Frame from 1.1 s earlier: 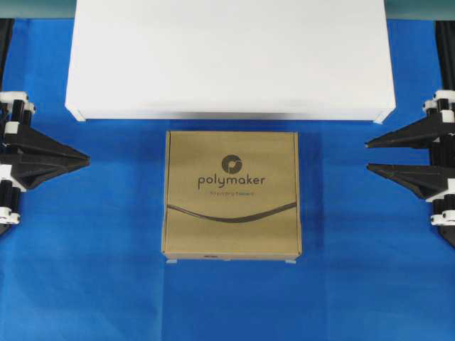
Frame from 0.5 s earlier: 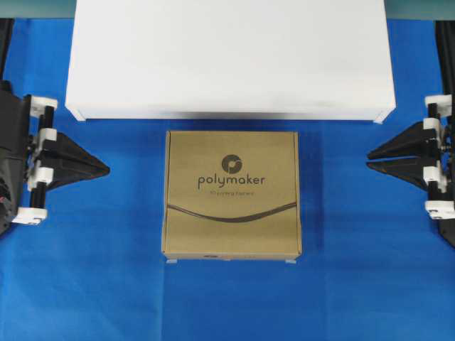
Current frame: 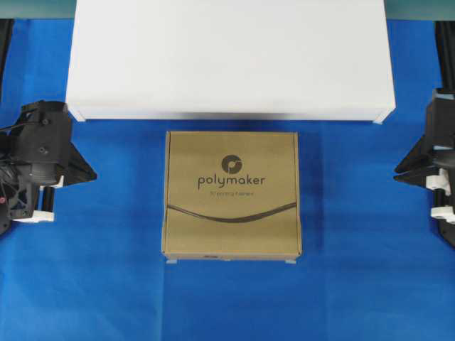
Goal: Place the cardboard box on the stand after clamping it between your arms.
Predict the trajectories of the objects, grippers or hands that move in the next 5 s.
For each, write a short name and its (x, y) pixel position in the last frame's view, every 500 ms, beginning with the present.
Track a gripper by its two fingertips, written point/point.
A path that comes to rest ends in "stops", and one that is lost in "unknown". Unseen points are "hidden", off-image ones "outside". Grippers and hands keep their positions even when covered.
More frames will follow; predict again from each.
brown Polymaker cardboard box: (232, 195) (232, 195) (232, 195) (232, 195) (232, 195) (232, 195) (234, 191) (236, 175) (237, 159) (237, 136) (233, 102)
left gripper: (97, 175)/(97, 178) (101, 163)/(99, 196) (123, 161)/(121, 202) (146, 159)/(144, 208) (165, 157)/(164, 213) (172, 157)/(169, 214) (175, 153)/(172, 210) (173, 136)/(170, 195) (171, 119)/(168, 179) (169, 96)/(167, 156) (168, 62)/(167, 120)
right gripper: (395, 170)/(394, 178) (394, 154)/(390, 192) (362, 153)/(359, 195) (329, 152)/(328, 198) (300, 152)/(300, 201) (293, 154)/(293, 204) (296, 150)/(297, 201) (300, 133)/(302, 186) (305, 117)/(307, 171) (306, 94)/(308, 149) (300, 60)/(302, 113)

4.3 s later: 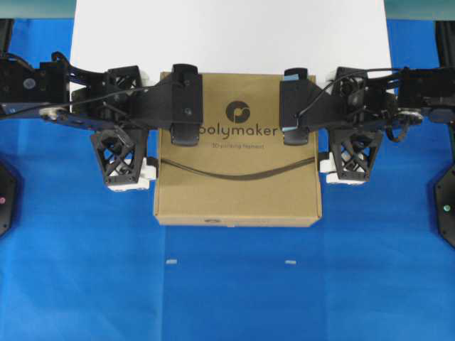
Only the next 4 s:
brown Polymaker cardboard box: (238, 149) (235, 114) (231, 79) (230, 52) (232, 36) (234, 21) (233, 28) (233, 33) (235, 35)
left gripper: (169, 108)/(166, 170) (169, 74)/(167, 133) (168, 40)/(167, 97) (168, 17)/(169, 68) (170, 8)/(171, 50) (172, 0)/(174, 33) (172, 0)/(175, 41) (173, 0)/(176, 45) (175, 0)/(177, 45)
right gripper: (308, 107)/(310, 162) (302, 72)/(304, 126) (297, 38)/(298, 91) (294, 14)/(294, 63) (295, 7)/(294, 47) (296, 0)/(294, 31) (293, 0)/(292, 37) (293, 0)/(291, 42) (295, 0)/(292, 43)

